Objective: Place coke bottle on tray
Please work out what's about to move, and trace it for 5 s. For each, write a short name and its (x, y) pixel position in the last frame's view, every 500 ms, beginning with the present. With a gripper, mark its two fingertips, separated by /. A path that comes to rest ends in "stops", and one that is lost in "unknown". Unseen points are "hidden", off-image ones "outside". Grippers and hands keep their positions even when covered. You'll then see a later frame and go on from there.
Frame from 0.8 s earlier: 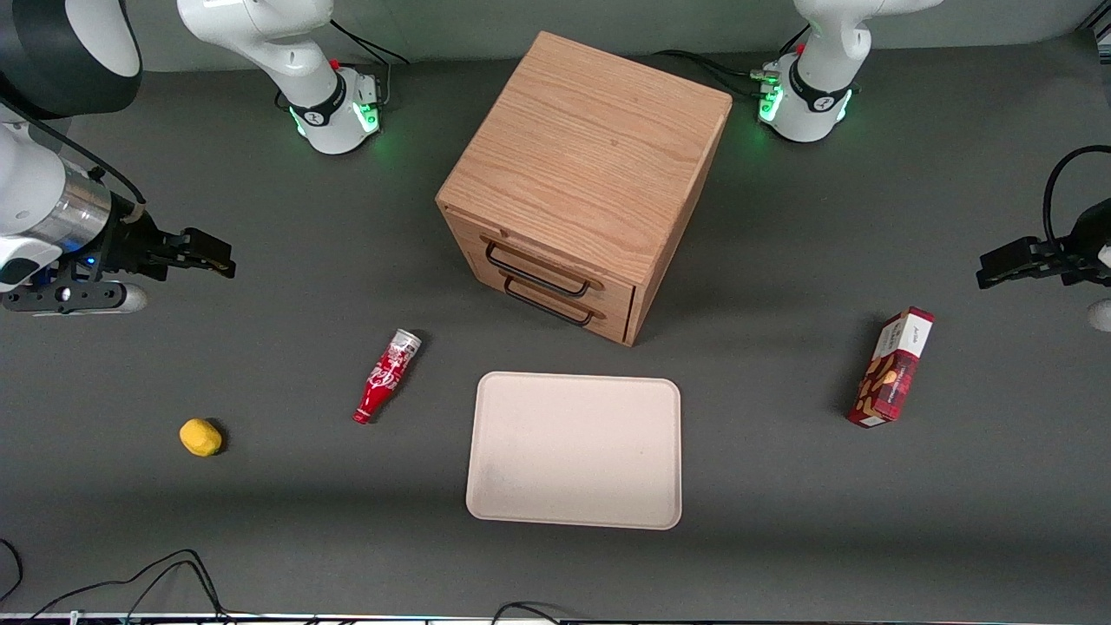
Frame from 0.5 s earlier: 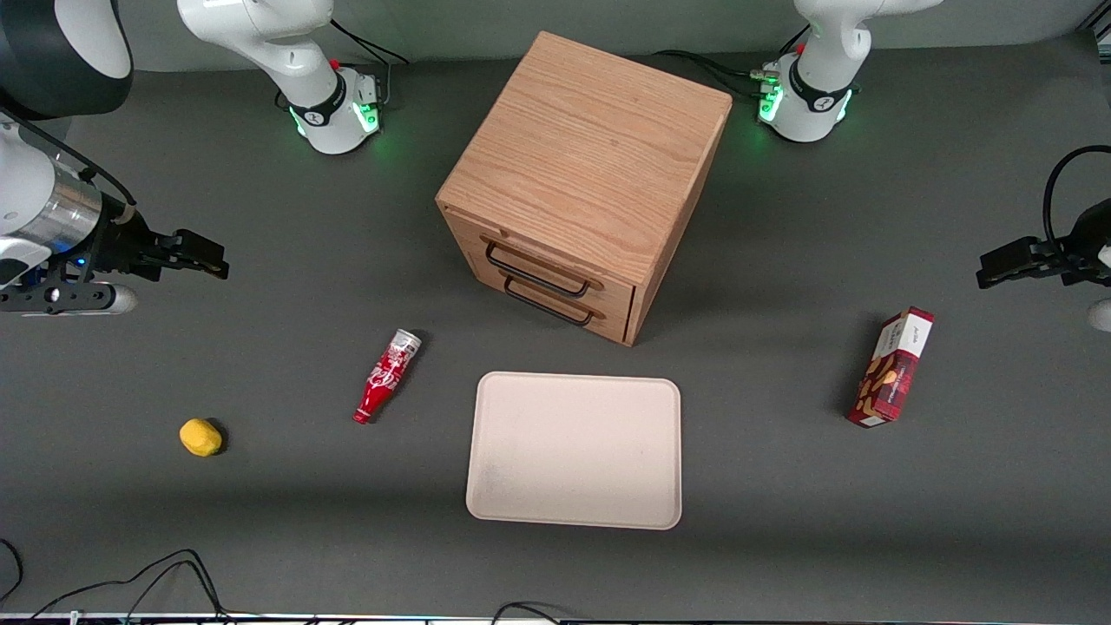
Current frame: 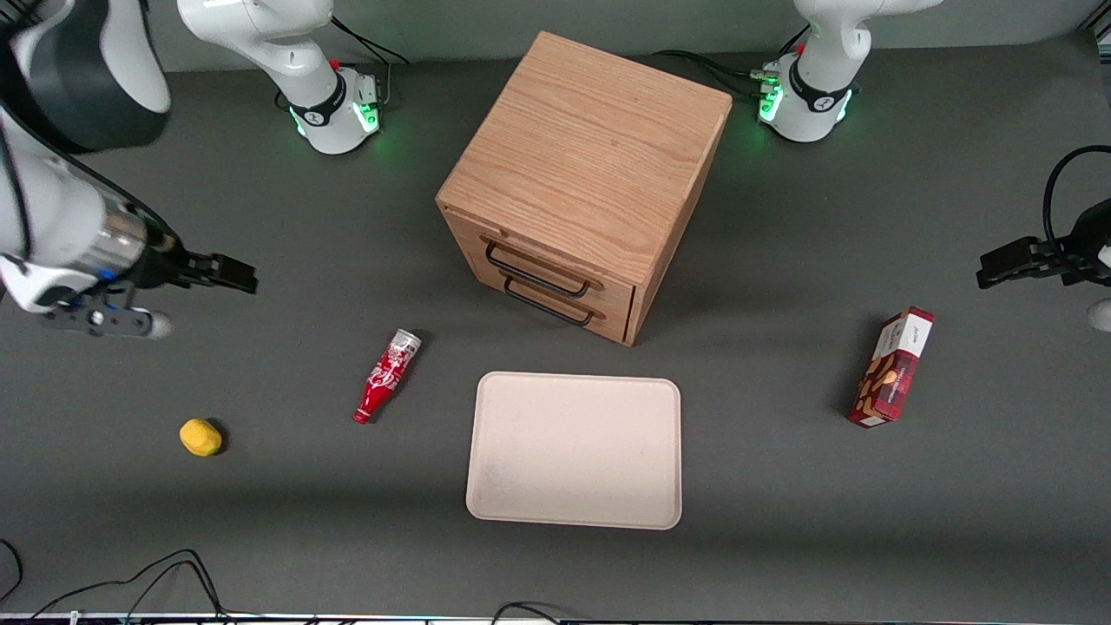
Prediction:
red coke bottle: (389, 375) (389, 375) (389, 375) (389, 375) (389, 375) (389, 375) (388, 377) (369, 372) (292, 324) (231, 285) (290, 340)
gripper: (190, 281)/(250, 286) (279, 332)/(329, 346) (336, 353)/(376, 373) (368, 357)/(403, 378) (375, 359)/(410, 378) (383, 364)/(406, 377) (384, 367)/(404, 377) (370, 363)/(391, 374) (286, 310)/(314, 324) (207, 250)/(242, 261) (275, 334)/(308, 343)

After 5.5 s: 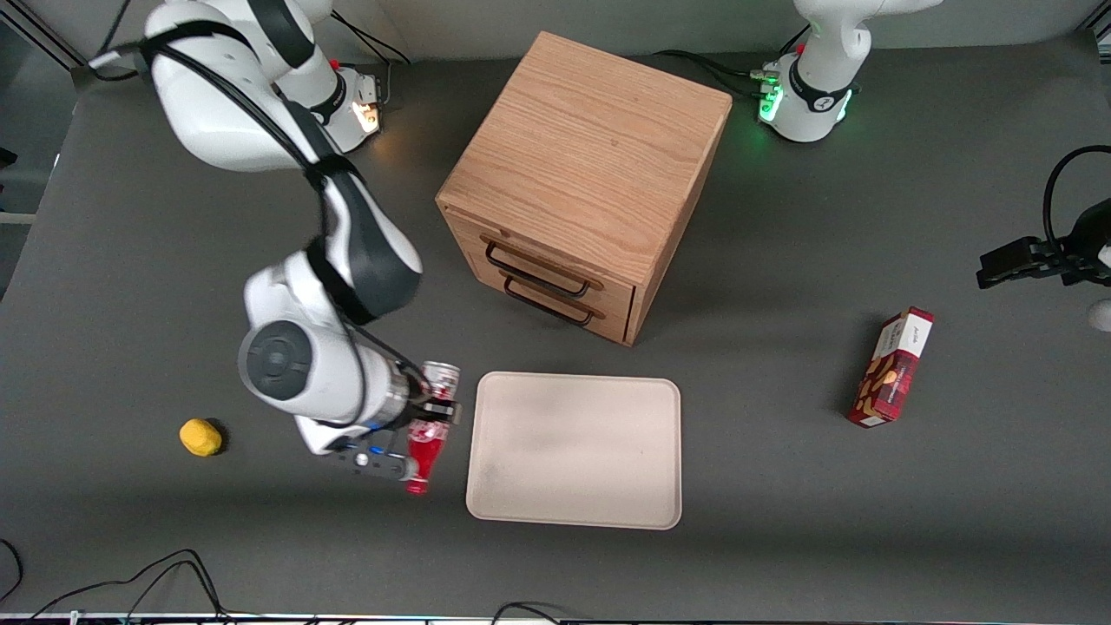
red coke bottle: (432, 425) (453, 435) (474, 444) (491, 450) stops
gripper: (416, 409)/(446, 415) (484, 425)/(512, 428) (486, 434)/(514, 434) (481, 441)/(508, 441) (476, 441)/(514, 442) (471, 441)/(518, 442) (424, 434)/(476, 437) (344, 368)/(400, 372) (294, 289)/(350, 293) (264, 250)/(319, 255) (189, 234)/(249, 235)

